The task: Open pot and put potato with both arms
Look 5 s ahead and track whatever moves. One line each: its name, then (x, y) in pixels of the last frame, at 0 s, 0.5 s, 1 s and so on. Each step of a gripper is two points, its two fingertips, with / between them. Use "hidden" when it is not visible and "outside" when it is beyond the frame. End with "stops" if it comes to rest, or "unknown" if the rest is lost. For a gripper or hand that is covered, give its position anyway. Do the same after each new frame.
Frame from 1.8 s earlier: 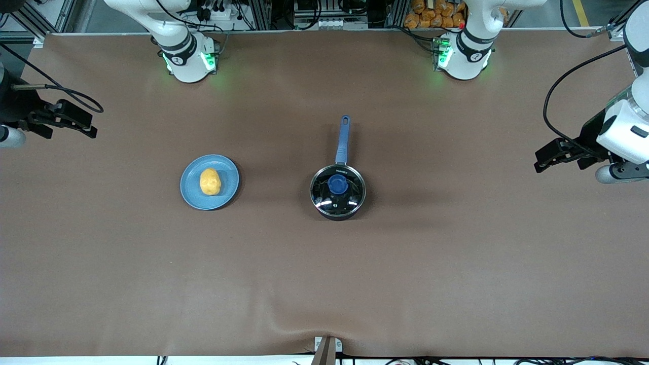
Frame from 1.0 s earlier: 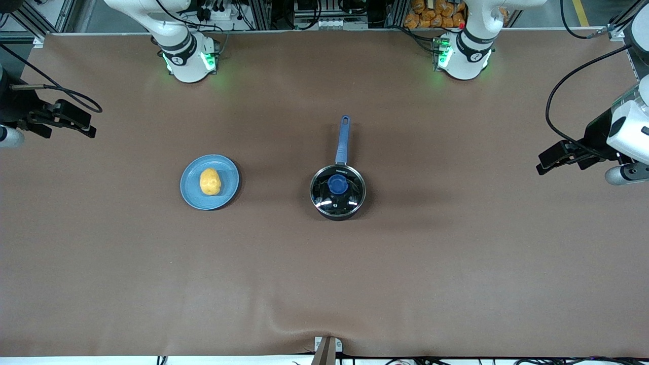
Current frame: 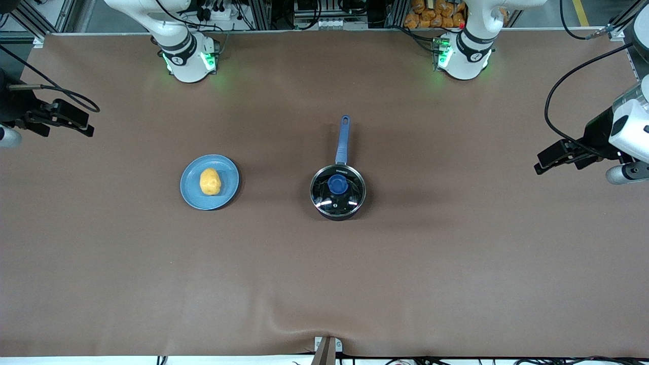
glass lid with blue knob: (338, 191) (338, 191) (338, 191) (338, 191) (338, 191) (338, 191) (338, 191) (338, 191) (339, 191) (409, 200) (490, 212)
robot's left gripper: (538, 171)/(575, 166) (499, 177)/(533, 170) (420, 186)/(452, 176) (352, 184)/(381, 174) (332, 187)/(359, 177) (325, 191)/(352, 182) (323, 190)/(350, 181) (324, 188)/(345, 182) (329, 189)/(345, 184) (371, 199)/(389, 191) (481, 212)/(500, 204)
robot's right gripper: (50, 133)/(91, 133) (50, 133)/(91, 133) (50, 133)/(91, 133) (51, 135)/(92, 135) (53, 137)/(93, 136) (53, 137)/(94, 137) (53, 137)/(93, 137) (53, 137)/(94, 137) (53, 138)/(94, 138) (63, 144)/(103, 143) (102, 150)/(138, 148)

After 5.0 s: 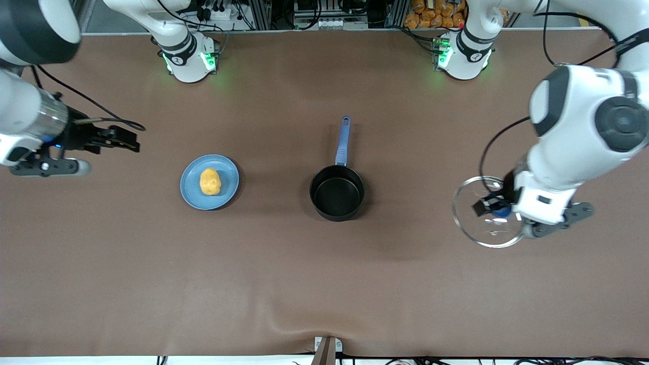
glass lid with blue knob: (490, 212) (487, 203) (485, 194) (478, 191) (469, 192) stops
yellow potato: (210, 181) (210, 181) (210, 181) (210, 181) (210, 182) (217, 182) (256, 184) (322, 195) (335, 191) (338, 189) (340, 189)
robot's left gripper: (481, 212)/(500, 204) (504, 217)/(522, 210) (483, 195)/(498, 190) (472, 187)/(486, 183) (462, 190)/(481, 186) (461, 198)/(488, 193) (489, 195)/(520, 189) (507, 190)/(541, 184) (509, 191)/(544, 184) (515, 191)/(550, 184) (519, 192)/(553, 185)
robot's right gripper: (102, 150)/(138, 148) (145, 167)/(177, 165) (169, 177)/(198, 175) (189, 186)/(215, 184) (196, 186)/(220, 184) (206, 186)/(224, 185) (242, 186)/(264, 187) (310, 196)/(331, 198) (325, 190)/(344, 192) (332, 189)/(350, 191) (331, 192)/(349, 194)

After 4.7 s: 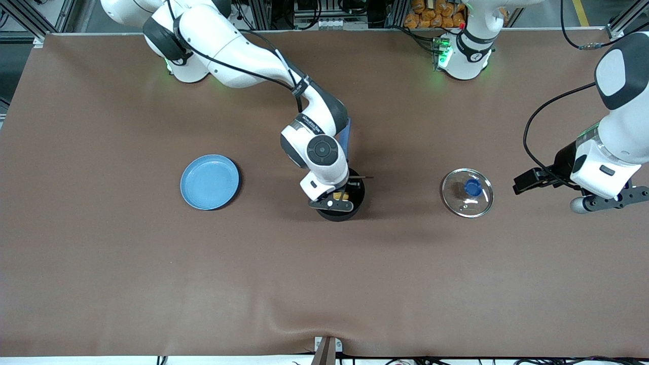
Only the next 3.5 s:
robot's left gripper: (517, 191)/(551, 184) (520, 192)/(555, 185) (520, 192)/(555, 185) (523, 192)/(558, 185) (526, 193)/(561, 185) (533, 192)/(569, 185) (546, 168)/(583, 160) (543, 166)/(581, 159)
robot's right gripper: (331, 190)/(349, 192) (331, 192)/(349, 194) (326, 193)/(352, 195) (327, 188)/(355, 191) (295, 187)/(327, 194) (198, 220)/(229, 230) (107, 195)/(149, 201) (70, 153)/(111, 161)

